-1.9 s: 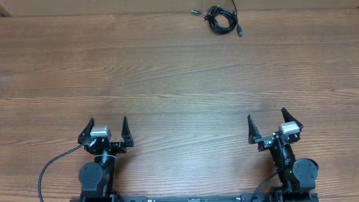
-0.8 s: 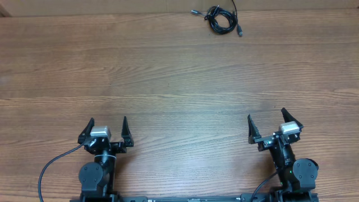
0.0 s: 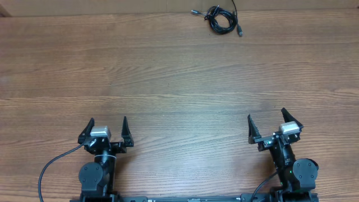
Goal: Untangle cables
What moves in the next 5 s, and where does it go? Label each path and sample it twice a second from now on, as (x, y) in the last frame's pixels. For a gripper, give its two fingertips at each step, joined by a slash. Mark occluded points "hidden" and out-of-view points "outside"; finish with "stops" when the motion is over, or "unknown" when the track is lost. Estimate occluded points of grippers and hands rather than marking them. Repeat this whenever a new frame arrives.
robot's left gripper: (95, 119)/(125, 117) (95, 119)/(125, 117) (95, 119)/(125, 117) (95, 119)/(125, 117) (95, 119)/(125, 117) (97, 114)/(128, 116) (88, 101)/(127, 111) (127, 81)/(137, 82) (145, 90)/(145, 90) (151, 88)/(151, 88) (132, 89)/(155, 80)
robot's right gripper: (250, 117)/(281, 109) (250, 117)/(281, 109) (250, 117)/(281, 109) (250, 117)/(281, 109) (251, 117)/(281, 109) (249, 116)/(278, 107) (283, 125)/(325, 104) (266, 91)/(299, 83) (256, 82)/(260, 81) (257, 47)/(261, 48) (240, 33)/(259, 34)

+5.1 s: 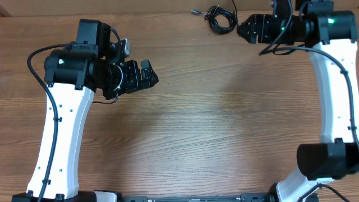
black coiled cable bundle: (222, 20) (222, 20) (222, 20) (222, 20) (222, 20) (221, 20) (208, 46) (196, 72) (183, 94) (179, 102) (175, 109)
robot's right gripper: (238, 33)/(257, 32) (232, 18)/(238, 16) (218, 26)/(230, 22) (213, 32)/(221, 29) (212, 29)/(223, 23) (216, 32)/(219, 30) (212, 41)/(212, 41) (202, 71)/(202, 71) (175, 89)/(175, 89) (169, 98)/(176, 96) (183, 97)/(194, 96)

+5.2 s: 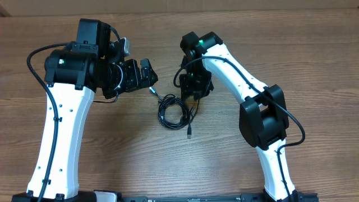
black coiled cable bundle: (174, 112) (173, 109) (172, 107) (174, 102) (174, 102) (178, 101) (191, 98) (194, 99) (194, 99) (190, 97) (188, 83)
robot's left gripper: (129, 87)/(156, 78) (129, 87)/(156, 78) (129, 87)/(156, 78) (129, 87)/(156, 78) (129, 87)/(156, 78) (129, 87)/(156, 78) (129, 87)/(156, 78) (129, 87)/(156, 78) (97, 95)/(122, 75) (94, 104)/(118, 84) (120, 91)/(143, 82)
robot's right gripper: (184, 101)/(193, 100) (190, 114)/(196, 115) (190, 109)/(190, 109) (182, 92)/(191, 92) (184, 101)/(190, 102) (184, 107)/(186, 107) (204, 98)/(205, 98) (185, 100)/(203, 97) (178, 103)/(192, 99) (185, 108)/(185, 108) (183, 84)/(183, 84)

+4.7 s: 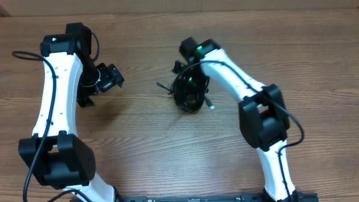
black coiled cable bundle: (188, 97) (188, 74) (191, 71) (193, 67) (193, 70) (190, 72) (178, 79) (172, 89) (168, 97) (170, 101) (174, 105)
robot's left gripper: (96, 103)/(121, 86) (133, 85)/(151, 79) (143, 79)/(162, 76) (163, 70)/(172, 68) (196, 74)/(200, 74) (193, 78)/(193, 78) (164, 90)/(165, 90) (146, 95)/(160, 95) (153, 83)/(153, 83) (159, 99)/(159, 99) (165, 105)/(165, 105)
robot's right gripper: (181, 102)/(181, 102) (190, 76)/(190, 77) (196, 73)/(196, 74) (196, 67)/(196, 68) (196, 66)/(196, 66) (197, 61)/(196, 67) (200, 71)/(207, 75) (207, 78)/(218, 82) (205, 83)/(208, 84) (191, 92)/(191, 92) (189, 92)/(190, 92)

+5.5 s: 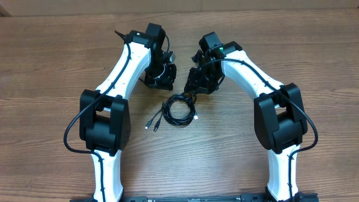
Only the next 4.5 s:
black coiled cable bundle: (178, 110) (177, 109) (173, 102) (170, 97) (170, 97) (167, 93) stops
robot's left gripper: (172, 88)/(172, 88) (177, 108)/(177, 108) (173, 100)/(173, 100) (168, 98)/(168, 98) (169, 94)/(169, 94) (162, 88)/(162, 88) (161, 90)/(161, 90) (150, 86)/(150, 86) (143, 83)/(143, 83) (144, 84)/(145, 84)
robot's right gripper: (186, 91)/(193, 92) (201, 91)/(204, 92) (187, 101)/(191, 102) (183, 92)/(189, 93) (177, 86)/(181, 86) (176, 83)/(181, 83) (176, 81)/(182, 81) (176, 81)/(183, 81) (175, 78)/(181, 78) (175, 78)/(181, 78)

